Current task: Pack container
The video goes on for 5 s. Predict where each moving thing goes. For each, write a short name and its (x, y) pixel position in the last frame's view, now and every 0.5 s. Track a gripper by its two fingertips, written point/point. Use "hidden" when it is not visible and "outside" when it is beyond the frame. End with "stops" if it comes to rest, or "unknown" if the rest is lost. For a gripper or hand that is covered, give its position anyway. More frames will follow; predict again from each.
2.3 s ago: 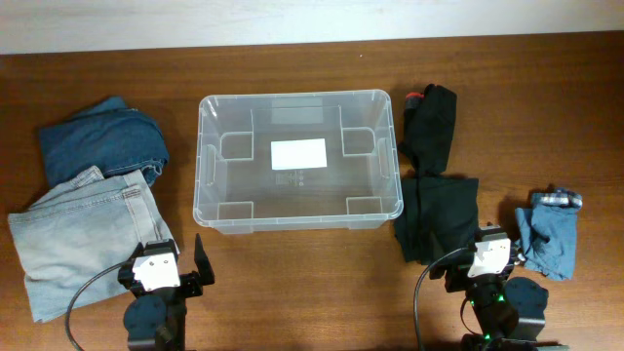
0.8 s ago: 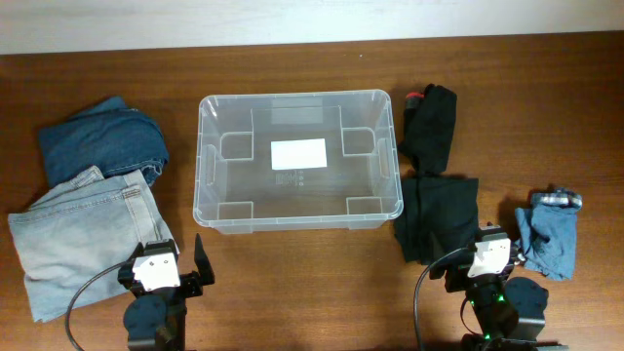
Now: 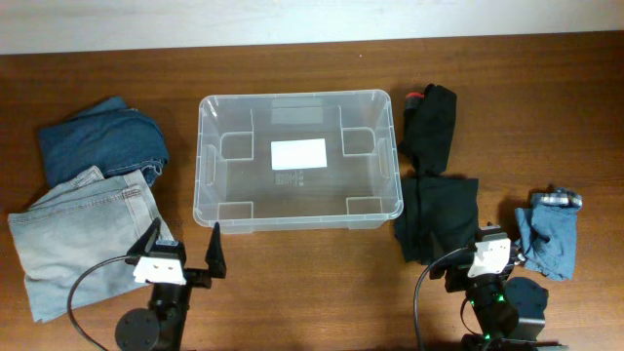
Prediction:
light blue folded jeans: (91, 242) (91, 242) (91, 242) (91, 242) (91, 242) (91, 242) (96, 240) (67, 200) (39, 160) (185, 114) (323, 96)
robot's left gripper: (159, 220)/(214, 224) (70, 229)/(133, 203) (24, 219)/(81, 188) outside/(33, 231) outside/(31, 257) (25, 274)/(45, 253) (48, 260)/(56, 247) (55, 241)/(55, 241) (17, 144)/(18, 144) (197, 53)/(199, 54) (331, 69)/(333, 69)

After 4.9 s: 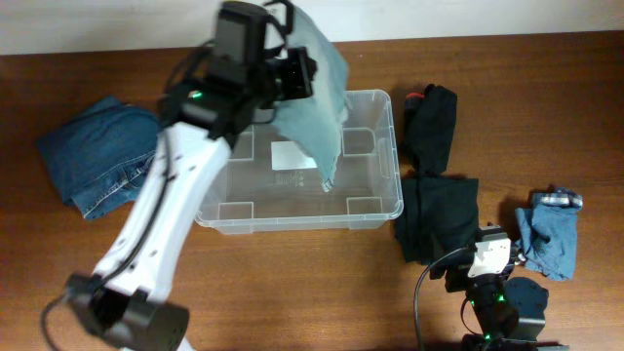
light blue folded jeans: (312, 93) (337, 114) (342, 138) (340, 142) (337, 147) (332, 151) (325, 143) (341, 121) (366, 118) (360, 134) (342, 122)
robot's left gripper: (314, 65)/(316, 65) (365, 109)/(367, 109) (336, 128)/(338, 128) (348, 112)/(350, 112) (345, 107)/(347, 106) (327, 132)/(329, 131) (285, 126)/(287, 126) (356, 90)/(358, 90) (373, 110)/(375, 110) (368, 123)/(370, 124) (348, 88)/(350, 88)

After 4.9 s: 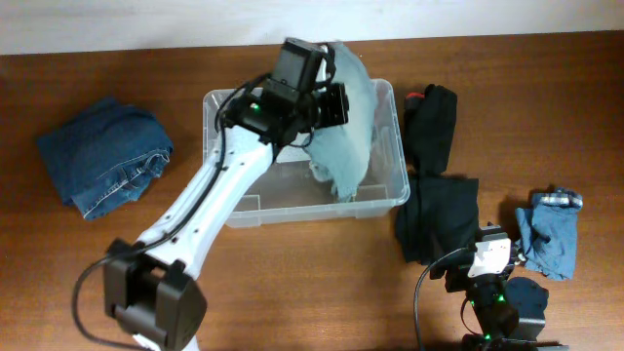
light blue folded jeans: (342, 122) (340, 122) (348, 113) (363, 91) (356, 80) (344, 88) (337, 102) (309, 120) (249, 144) (291, 132) (312, 129)
clear plastic bin: (304, 152) (304, 148) (304, 143) (304, 136) stops
robot's left gripper: (345, 99)/(347, 99) (353, 75)/(355, 75) (348, 87)/(350, 86) (354, 62)/(356, 61) (353, 35)/(355, 35) (338, 74)/(339, 73) (352, 95)/(354, 95) (288, 97)/(290, 97) (245, 112)/(247, 112) (295, 97)/(297, 97) (331, 102)/(333, 102)

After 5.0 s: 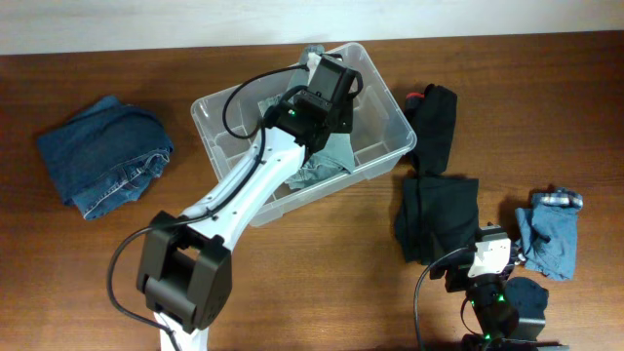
light blue folded jeans: (312, 129) (314, 129) (359, 100) (335, 116) (302, 141) stops
dark blue folded jeans: (105, 156) (105, 156) (105, 156) (105, 156) (105, 156) (105, 156) (106, 156) (107, 156) (115, 152) (171, 123) (244, 86)
robot's left gripper: (330, 102)/(332, 102) (335, 104)/(335, 104) (370, 60)/(371, 60) (321, 96)/(322, 96) (224, 128)/(274, 120) (195, 102)/(250, 89) (44, 170)/(87, 133) (39, 200)/(66, 166) (82, 179)/(87, 172) (87, 163)/(88, 161) (154, 60)/(157, 59)

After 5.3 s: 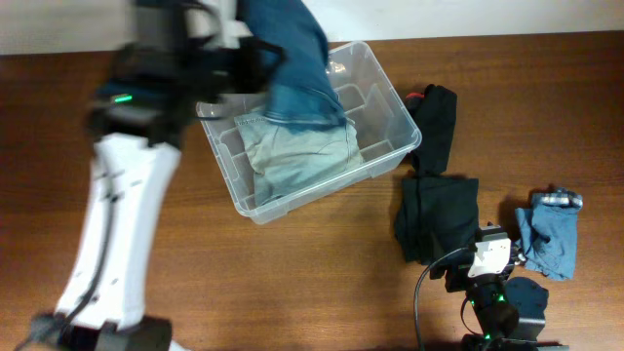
light blue folded jeans: (299, 142) (291, 151) (280, 160) (275, 167) (272, 174) stops
dark blue folded jeans: (293, 60) (322, 115) (308, 143) (299, 156) (297, 168) (296, 170) (295, 170) (294, 170) (294, 171) (293, 170) (292, 166)
clear plastic bin: (308, 132) (303, 140) (297, 148) (293, 155) (288, 162) stops
robot's left gripper: (290, 58)/(294, 57) (313, 113)/(317, 112) (212, 157)/(260, 141) (277, 110)/(295, 112) (281, 169)/(302, 171) (276, 114)/(310, 123) (244, 131)/(282, 146) (279, 180)/(295, 185) (284, 205)/(291, 208) (212, 148)/(264, 158) (176, 183)/(202, 171)

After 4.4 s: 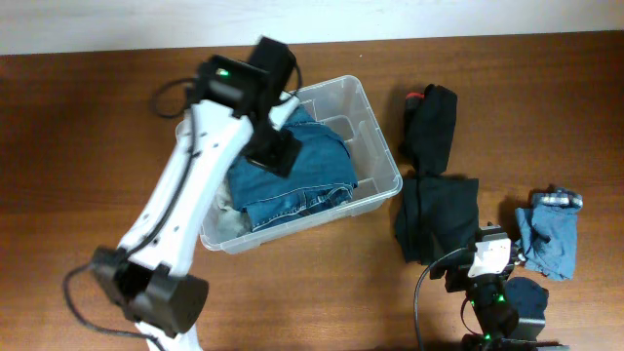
light blue folded jeans: (272, 176) (273, 173) (275, 167) (263, 157) (253, 149) stops
dark blue folded jeans: (293, 171) (292, 167) (293, 160) (278, 152) (266, 145) stops
clear plastic bin: (288, 163) (289, 160) (293, 156) (277, 148) (264, 141) stops
robot's left gripper: (242, 152)/(286, 170) (166, 177)/(195, 166) (202, 167)/(206, 166) (184, 143)/(189, 142) (132, 117)/(181, 109) (21, 136)/(69, 102) stops
robot's right gripper: (434, 238)/(482, 230) (434, 238)/(482, 230) (434, 238)/(482, 230) (434, 238)/(482, 230) (434, 238)/(482, 230) (431, 234)/(479, 224) (454, 178)/(503, 172) (420, 71)/(450, 81) (433, 112)/(462, 128) (418, 123)/(440, 139) (420, 130)/(429, 135)

